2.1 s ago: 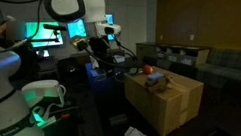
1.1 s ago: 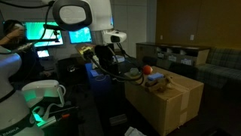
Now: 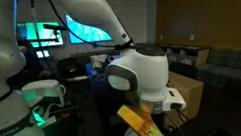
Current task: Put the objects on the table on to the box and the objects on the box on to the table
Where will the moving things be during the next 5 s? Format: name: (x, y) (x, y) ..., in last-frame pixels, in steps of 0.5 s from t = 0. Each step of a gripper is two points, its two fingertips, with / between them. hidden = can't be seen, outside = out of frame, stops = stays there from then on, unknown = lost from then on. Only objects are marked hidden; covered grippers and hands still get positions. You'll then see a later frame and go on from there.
white and red plastic bag: hidden hidden hidden hidden hidden hidden hidden hidden (173, 121) (176, 90) (171, 68)
gripper: outside/(144, 128) outside outside outside outside outside outside outside (165, 133)/(163, 131) (173, 96)/(171, 96) (169, 72)/(167, 72)

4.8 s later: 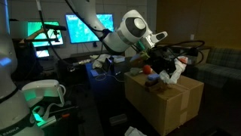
white and red plastic bag: (174, 73) (167, 61) (163, 59) (164, 63) (171, 69) (176, 71) (176, 73) stops
gripper: (172, 79)/(170, 79) (166, 66)/(164, 67) (163, 64)/(161, 64) (163, 67)/(161, 67) (172, 74)/(170, 74) (176, 75)/(171, 75) (181, 68)/(169, 70) (180, 70)/(168, 71) (174, 76)/(161, 76) (166, 82)/(154, 81) (165, 87)/(152, 84)

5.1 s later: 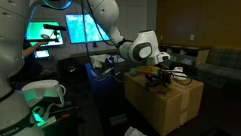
brown plush toy: (159, 86) (160, 86) (160, 87) (159, 95) (156, 114) (152, 131) hidden hidden hidden hidden hidden
gripper: (165, 87)/(153, 84) (164, 89)/(158, 87) (162, 88)/(159, 87) (163, 93)/(159, 92) (161, 111)/(158, 109) (153, 134)/(150, 131) outside outside outside outside/(134, 132) outside/(127, 133)

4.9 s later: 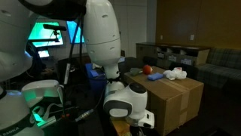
white cloth: hidden hidden hidden hidden (131, 131) (135, 120) (140, 105) (145, 90) (149, 80) (154, 84) (160, 86)
gripper: outside/(127, 132) outside outside outside (131, 134)/(129, 131) (137, 117)/(135, 115) (147, 94)/(144, 92) (150, 79)/(147, 78) (151, 78)/(148, 77) (154, 84)/(151, 83) (160, 86)/(158, 85)

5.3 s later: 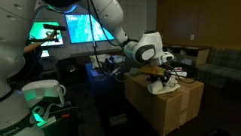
blue sponge: (155, 77) (155, 77) (155, 77) (155, 77) (155, 77) (155, 77) (155, 77) (154, 76) (149, 71) (138, 82) (129, 93)
gripper: (164, 86)/(159, 85) (169, 78)/(157, 77) (162, 71)/(151, 71) (157, 73)/(146, 72) (158, 78)/(147, 77) (161, 80)/(151, 78) (159, 79)/(155, 79) (157, 79)/(155, 79) (152, 74)/(150, 74) (142, 79)/(140, 78) (128, 98)/(126, 97)

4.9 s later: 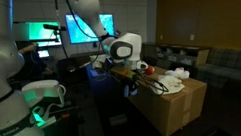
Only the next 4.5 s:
blue sponge: (129, 91) (127, 104) (124, 117) (127, 127) (130, 132) stops
gripper: (130, 95)/(128, 94) (124, 110)/(122, 109) (123, 121)/(122, 120) (128, 124)/(123, 120) (129, 122)/(121, 114) (123, 119)/(116, 112) (119, 121)/(113, 113) stops

